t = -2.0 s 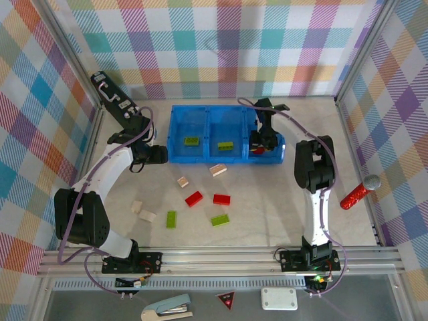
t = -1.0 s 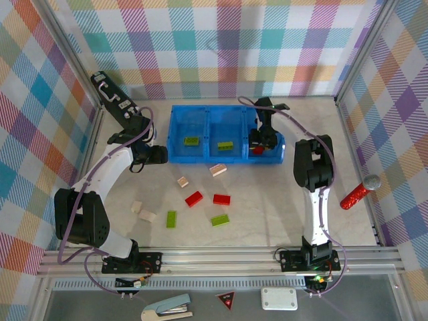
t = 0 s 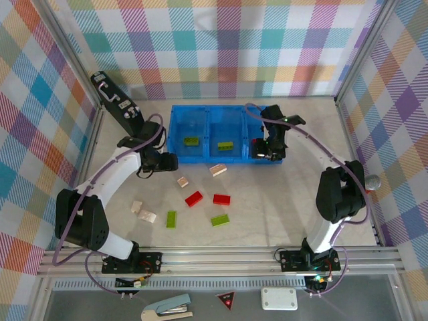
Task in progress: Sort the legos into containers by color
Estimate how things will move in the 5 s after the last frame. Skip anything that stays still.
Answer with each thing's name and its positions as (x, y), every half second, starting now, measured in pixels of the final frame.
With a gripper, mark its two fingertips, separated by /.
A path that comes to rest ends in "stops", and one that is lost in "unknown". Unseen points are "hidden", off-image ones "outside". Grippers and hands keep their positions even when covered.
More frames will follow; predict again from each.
robot's left gripper: (157, 167)/(173, 166) (164, 177)/(180, 174) (169, 179)/(184, 177) (170, 179)/(186, 177) (174, 179)/(189, 177) (176, 179)/(189, 177) (174, 181)/(188, 179) (165, 180)/(180, 177) (161, 182)/(175, 179) (157, 182)/(172, 178) (156, 184)/(170, 181)
robot's right gripper: (257, 157)/(269, 158) (258, 163)/(270, 164) (257, 162)/(269, 164) (259, 166)/(271, 167) (260, 167)/(272, 168) (259, 167)/(271, 168) (239, 152)/(251, 151) (220, 144)/(235, 143) stops

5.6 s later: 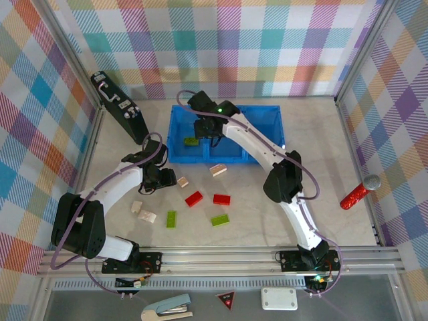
robot's left gripper: (156, 186)/(171, 182) (155, 188)/(170, 184) (156, 188)/(170, 184) (156, 188)/(171, 184) (159, 188)/(174, 184) (173, 181)/(187, 178) (177, 184)/(189, 182) (181, 182)/(190, 181) (188, 166)/(199, 165) (181, 179)/(194, 178) (184, 180)/(192, 179)
robot's right gripper: (202, 133)/(216, 131) (185, 138)/(199, 137) (180, 141)/(196, 140) (179, 141)/(196, 140) (181, 133)/(198, 132) (208, 135)/(228, 133) (230, 145)/(249, 144) (235, 149)/(254, 149) (239, 150)/(259, 150) stops

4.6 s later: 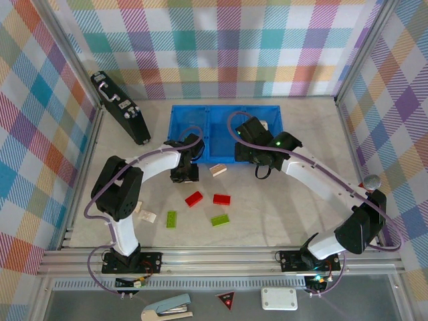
small beige lego brick: (189, 178) hidden hidden hidden hidden hidden (227, 145) stops
robot's left gripper: (182, 180)/(193, 179) (184, 179)/(192, 179) (205, 157)/(213, 156) (218, 144)/(225, 144) (224, 143)/(231, 143) (223, 146)/(232, 146) (219, 134)/(230, 134) (181, 137)/(192, 135) (136, 143)/(149, 140) (134, 152)/(147, 149) (131, 152)/(143, 149)
robot's right gripper: (242, 151)/(261, 152) (242, 151)/(262, 152) (248, 152)/(267, 153) (257, 154)/(277, 155) (263, 157)/(283, 158) (264, 161)/(284, 162) (252, 166)/(271, 166) (233, 180)/(252, 181) (216, 196)/(236, 199) (212, 199)/(233, 202) (212, 200)/(230, 202)

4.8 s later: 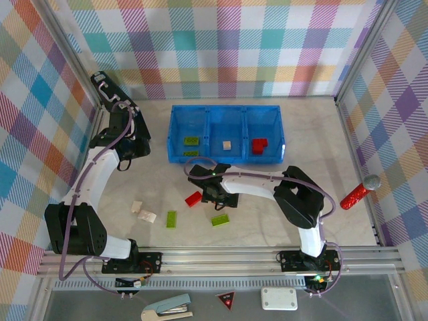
long red lego brick: (221, 199) hidden hidden hidden (261, 153) (262, 139) (260, 131) (259, 135) stops
robot's left gripper: (131, 152)/(144, 149) (131, 152)/(143, 149) (133, 152)/(145, 149) (134, 152)/(146, 149) (134, 152)/(146, 149) (134, 152)/(146, 149) (134, 153)/(146, 150) (134, 153)/(147, 151) (134, 153)/(147, 151) (137, 154)/(149, 152) (144, 158)/(156, 156)
robot's right gripper: (211, 199)/(230, 201) (213, 200)/(228, 202) (215, 196)/(230, 197) (234, 179)/(250, 180) (253, 162)/(268, 162) (256, 139)/(270, 140) (253, 130)/(266, 131) (252, 136)/(266, 135) (253, 135)/(268, 135) (256, 131)/(273, 131) (250, 147)/(267, 147)

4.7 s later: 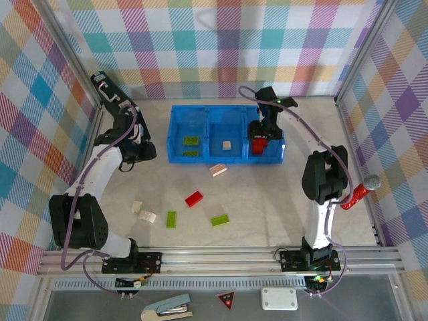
robot's right gripper: (253, 138)/(270, 138) (246, 154)/(263, 154) (217, 173)/(235, 170) (210, 174)/(228, 168) (211, 174)/(226, 167) (212, 173)/(224, 168) (213, 181)/(226, 177) (217, 183)/(232, 181) (218, 166)/(233, 164) (219, 144)/(233, 143) (217, 133)/(230, 132)

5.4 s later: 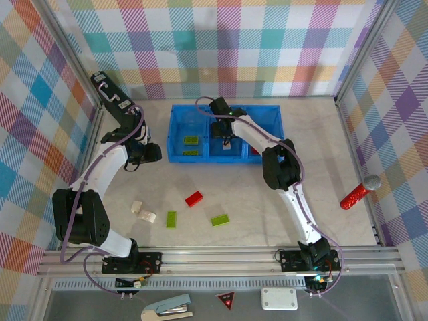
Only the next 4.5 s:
small beige lego brick: (136, 207) (136, 207) (136, 207) (136, 207) (136, 207) (136, 207) (136, 207) (138, 207) (138, 201) (147, 186)
robot's left gripper: (146, 158)/(157, 156) (144, 162)/(156, 159) (143, 181)/(155, 177) (136, 195)/(151, 188) (130, 207)/(144, 194) (131, 215)/(140, 201) (134, 214)/(140, 203) (134, 213)/(139, 204) (135, 205)/(141, 198) (142, 188)/(150, 184)
robot's right gripper: (217, 134)/(230, 133) (215, 129)/(232, 127) (215, 129)/(233, 127) (224, 142)/(242, 140) (242, 153)/(262, 152) (257, 160)/(277, 160) (258, 162)/(279, 163) (259, 162)/(280, 163) (260, 163)/(280, 164) (261, 166)/(281, 167)

